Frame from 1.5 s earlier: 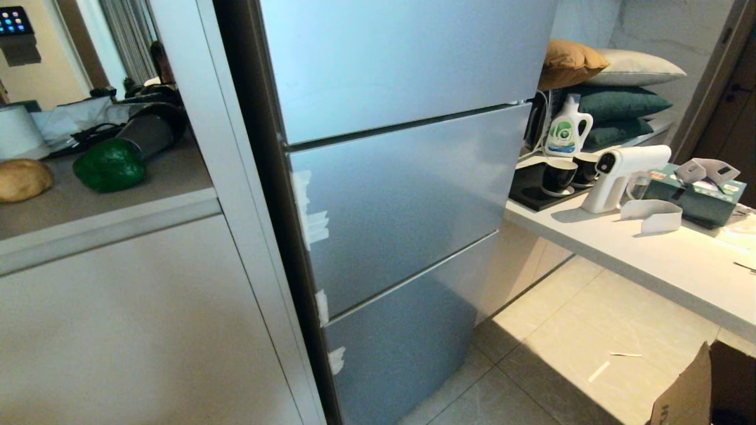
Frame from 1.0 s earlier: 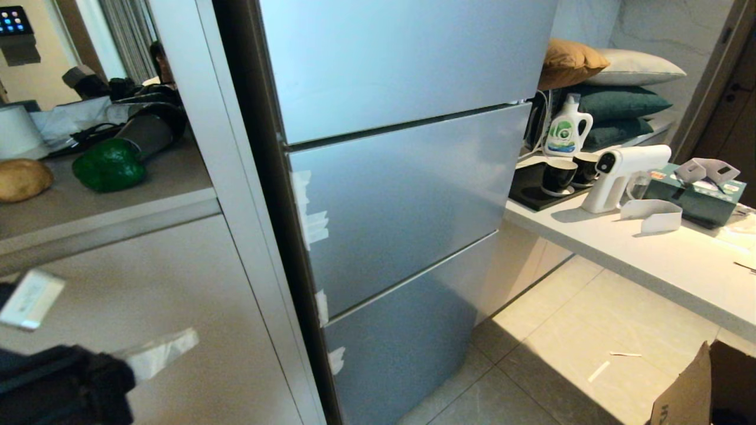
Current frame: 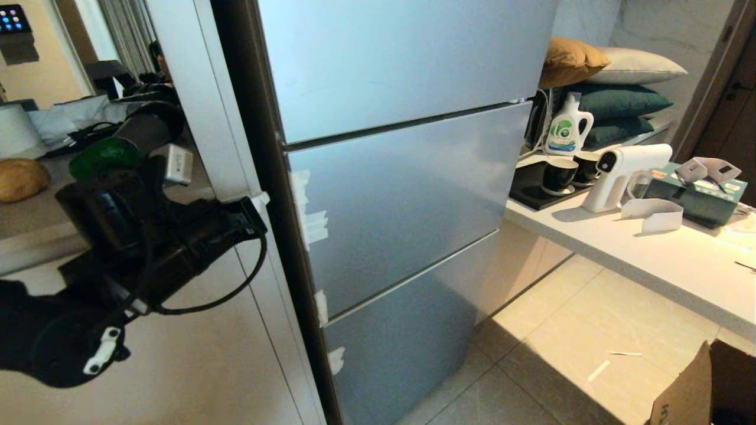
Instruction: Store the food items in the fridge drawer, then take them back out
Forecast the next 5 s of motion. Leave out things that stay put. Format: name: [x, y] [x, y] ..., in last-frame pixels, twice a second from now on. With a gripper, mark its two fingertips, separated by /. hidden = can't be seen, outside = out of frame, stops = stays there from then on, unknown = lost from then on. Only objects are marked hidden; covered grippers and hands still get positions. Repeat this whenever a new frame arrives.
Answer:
silver middle fridge door: [412, 202] [412, 202] [412, 202] [412, 202] [412, 202] [412, 202] [413, 203] [416, 211] [418, 214] [421, 218] [425, 223]
robot's left gripper: [259, 196]/[261, 195] [272, 187]/[274, 187] [280, 187]/[282, 187] [286, 190]/[288, 189] [282, 189]/[284, 189] [283, 185]/[285, 185] [299, 193]/[301, 193] [316, 202]/[318, 202] [316, 219]/[318, 219] [319, 226]/[320, 226] [331, 234]/[333, 234]

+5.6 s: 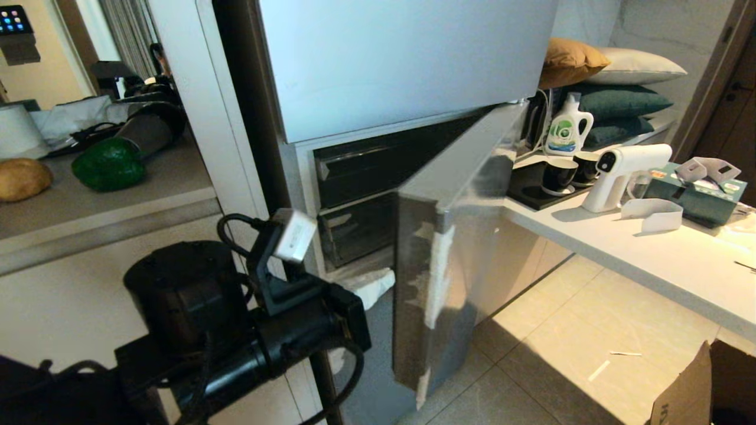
silver middle fridge door: [455, 237] [575, 244] [622, 229] [626, 214] [626, 213] [626, 214] [626, 214] [626, 214] [632, 193] [637, 165] [648, 161]
robot's left gripper: [382, 270]/[384, 271] [391, 273]/[394, 274] [115, 191]/[117, 191] [45, 407]/[49, 407] outside outside outside outside outside stops

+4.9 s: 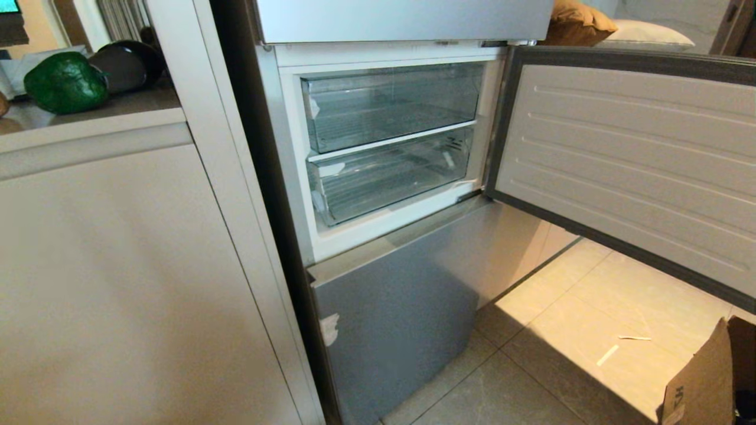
silver middle fridge door: [635, 161] [724, 165] [737, 168] stops
robot's right gripper: outside outside outside outside [730, 295]/[736, 295] [586, 260]/[619, 258] [554, 222]/[598, 206] [546, 198]/[595, 178] [538, 186]/[587, 166] [533, 171]/[583, 151] [530, 169]/[578, 149]

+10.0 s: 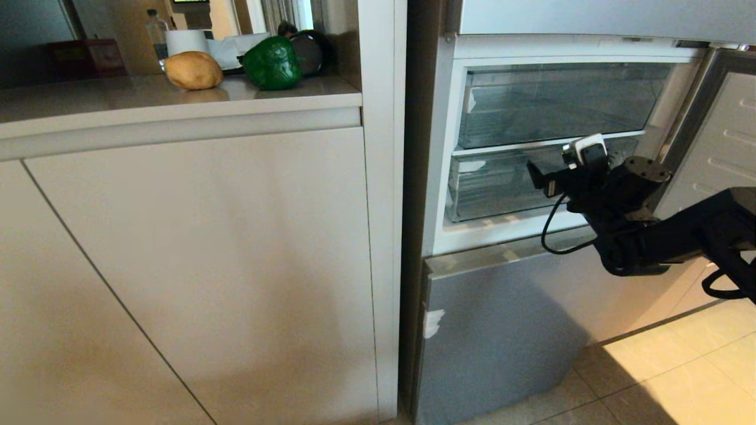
robot's right gripper: [534, 156]/[585, 138] [543, 164]/[598, 144] [537, 165]/[590, 145] [533, 162]/[584, 143] [533, 158]/[585, 138] [539, 164]/[595, 144] [523, 173]/[575, 152] [513, 165]/[563, 145] [505, 160]/[555, 139] [486, 161]/[535, 138] [488, 163]/[538, 140]

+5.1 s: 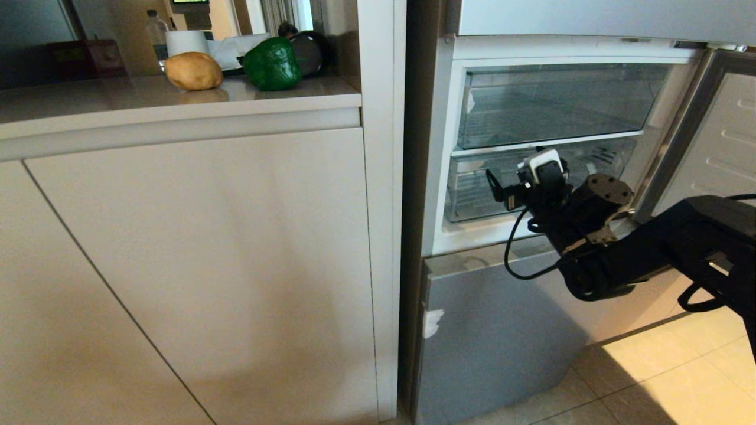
robot's right gripper: [490, 167]/[541, 144] [477, 194]/[526, 170] [467, 189]/[514, 173] [464, 177]/[511, 162] [461, 177]/[507, 162] [461, 176]/[508, 162] [456, 176]/[503, 162] [459, 176]/[505, 163] [458, 180]/[505, 167] [455, 178]/[500, 166] [468, 175]/[476, 173]

